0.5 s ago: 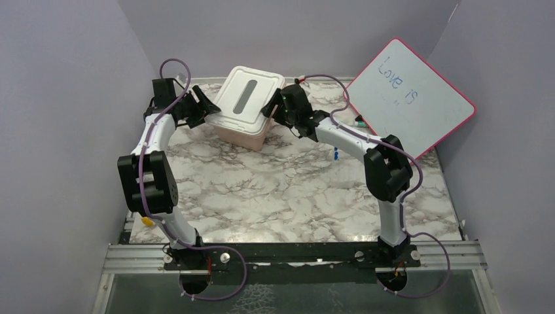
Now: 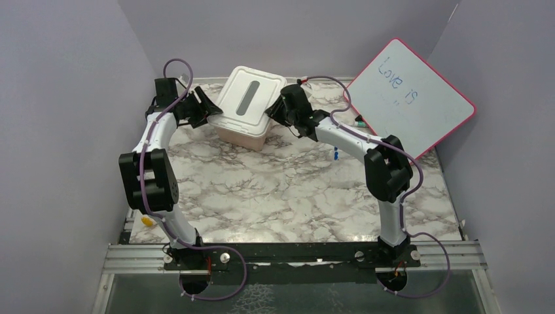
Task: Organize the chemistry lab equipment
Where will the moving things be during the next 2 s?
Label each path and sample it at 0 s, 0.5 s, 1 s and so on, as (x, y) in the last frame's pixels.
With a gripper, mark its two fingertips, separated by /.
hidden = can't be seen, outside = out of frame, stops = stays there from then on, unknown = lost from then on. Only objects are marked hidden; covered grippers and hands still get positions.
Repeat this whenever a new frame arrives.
robot's left gripper: (212, 119)/(222, 111) (211, 117)/(219, 111) (191, 102)/(209, 94) (214, 116)/(236, 114) (181, 132)/(210, 129)
robot's right gripper: (268, 112)/(274, 116) (268, 112)/(276, 116) (288, 93)/(303, 97) (343, 134)/(361, 136) (400, 146)/(418, 152)

